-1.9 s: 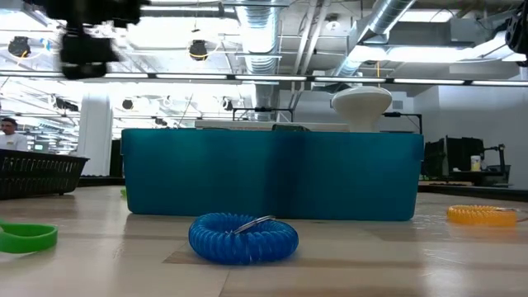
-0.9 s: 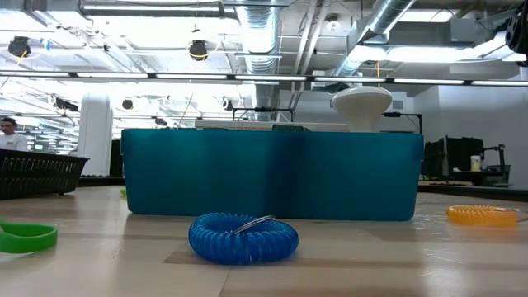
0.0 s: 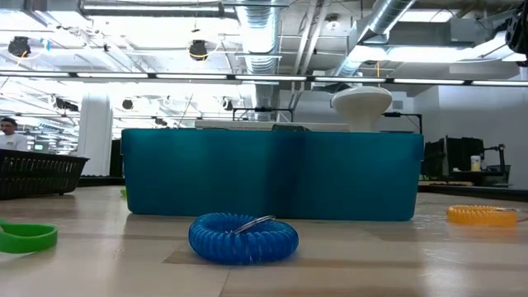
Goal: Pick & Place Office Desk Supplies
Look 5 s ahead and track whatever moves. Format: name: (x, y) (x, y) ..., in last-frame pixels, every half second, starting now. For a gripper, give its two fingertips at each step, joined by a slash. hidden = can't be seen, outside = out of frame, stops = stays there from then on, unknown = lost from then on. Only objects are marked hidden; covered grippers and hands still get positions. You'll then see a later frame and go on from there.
robot's right gripper: outside outside outside outside outside outside outside outside outside/(461, 7) outside outside

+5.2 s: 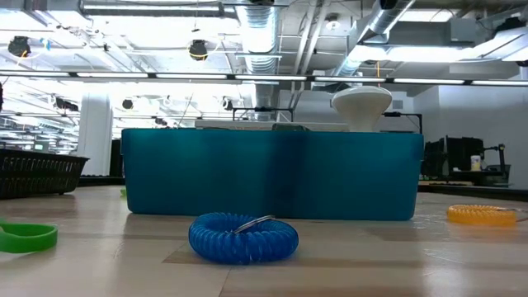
robot's right gripper: outside outside outside outside outside outside outside outside outside outside (363, 27)/(363, 27)

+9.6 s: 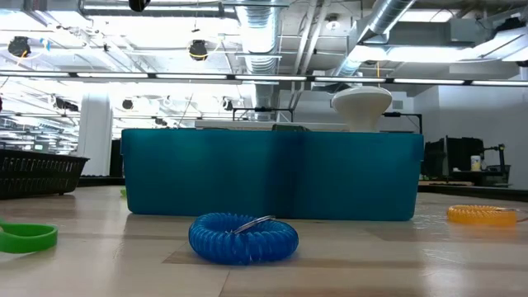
green-handled scissors: (21, 237) (21, 237) (21, 237) (21, 237) (21, 237) (21, 237) (21, 237) (20, 238) (17, 178) (64, 70) (147, 22)
robot's left gripper: outside outside outside outside outside (30, 177)/outside (39, 208)/outside (26, 244)/outside outside (53, 51)/(53, 51) (269, 22)/(269, 22)

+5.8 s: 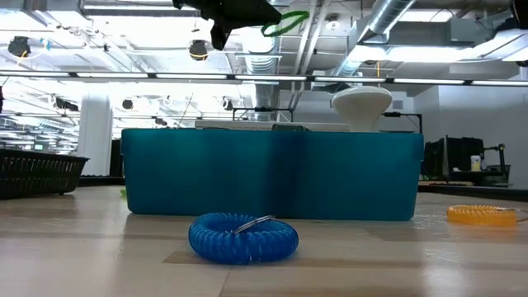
green-handled scissors: (274, 18) (273, 17) (271, 17) (273, 16) (272, 16) (273, 16) (285, 13) (317, 38) (404, 42) hidden hidden
robot's left gripper: (279, 18)/(279, 17) (279, 17)/(279, 17) (280, 14)/(280, 14) (280, 15)/(280, 15) (280, 15)/(280, 15) (280, 15)/(280, 15) outside (193, 54)/(195, 22) (181, 63)/(180, 28) stops
robot's right gripper: outside (357, 41)/(365, 65) (308, 5)/(310, 35) outside/(300, 30) outside/(299, 29) (299, 10)/(299, 11) (298, 7)/(298, 8) (308, 21)/(308, 21) (406, 38)/(406, 38) outside outside

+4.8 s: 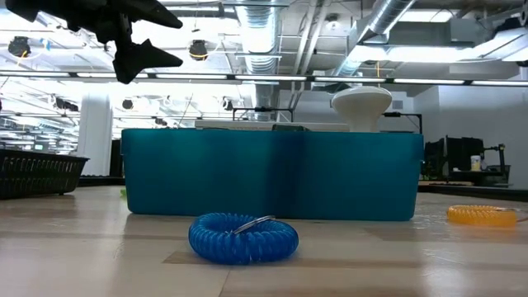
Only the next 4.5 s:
robot's left gripper: (181, 62)/(181, 27) (181, 62)/(181, 27) (181, 62)/(181, 27) (181, 62)/(182, 26) (206, 11)/outside (210, 12)/outside (210, 15)/outside (210, 15)/outside (210, 13)/outside (210, 9)/outside

